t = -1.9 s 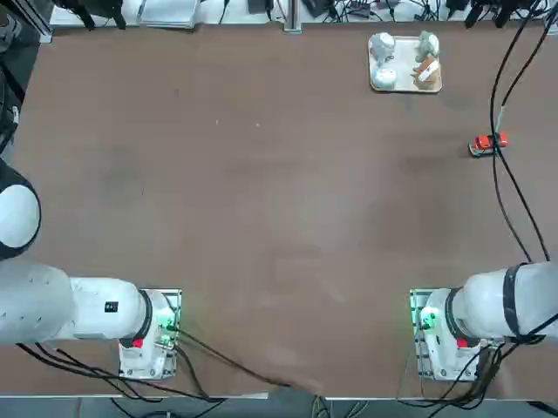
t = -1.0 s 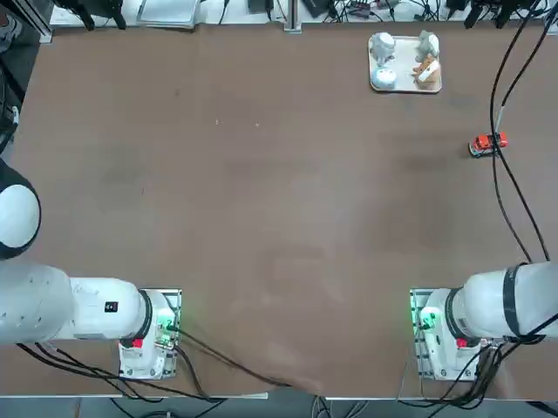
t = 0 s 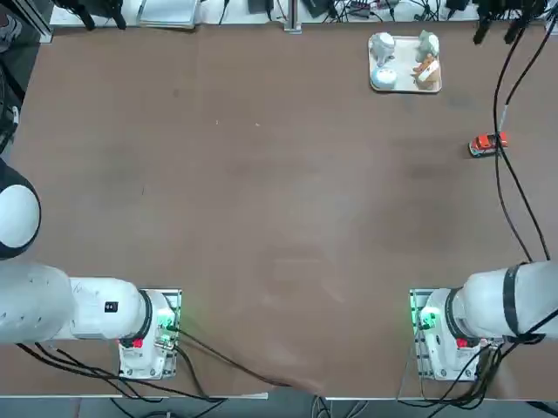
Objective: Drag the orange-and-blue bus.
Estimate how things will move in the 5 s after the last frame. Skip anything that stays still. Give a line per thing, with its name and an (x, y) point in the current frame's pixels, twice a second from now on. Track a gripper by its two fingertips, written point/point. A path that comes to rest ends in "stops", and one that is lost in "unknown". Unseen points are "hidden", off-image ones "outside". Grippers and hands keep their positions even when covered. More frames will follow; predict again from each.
orange-and-blue toy bus: (487, 145) (487, 145) (487, 145) (487, 145) (487, 145) (487, 145) (487, 145) (487, 145) (487, 145) (476, 143) (453, 141)
right gripper: (477, 43)/(508, 43) (505, 70)/(541, 69) (510, 82)/(539, 90) (515, 95)/(538, 112) (508, 108)/(525, 130) (493, 122)/(505, 145) (487, 130)/(497, 152) (487, 131)/(495, 152) (487, 133)/(493, 152) (475, 133)/(480, 151) (453, 131)/(458, 149)

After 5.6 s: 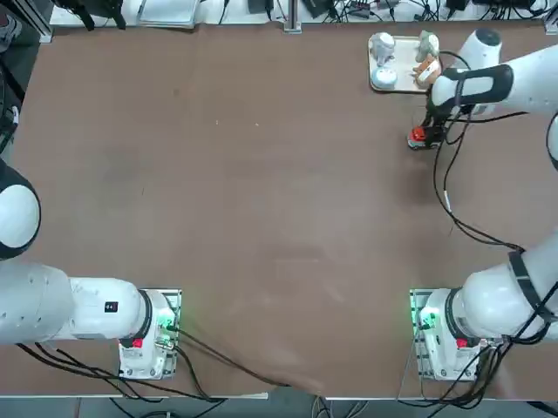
orange-and-blue toy bus: (425, 138) (406, 138) (390, 139) (379, 141) (368, 143) (363, 145) stops
right gripper: (425, 128)/(430, 145) (408, 129)/(411, 146) (391, 129)/(394, 148) (380, 131)/(382, 150) (369, 133)/(371, 152) (363, 133)/(365, 156) (363, 128)/(367, 154) (372, 116)/(378, 139) (395, 94)/(412, 113) (432, 78)/(458, 89) (450, 62)/(479, 68)

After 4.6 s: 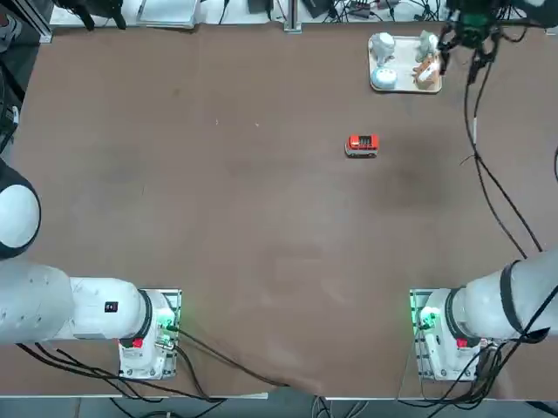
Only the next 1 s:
right gripper: (442, 74)/(471, 83) (452, 58)/(482, 63) (462, 42)/(493, 44)

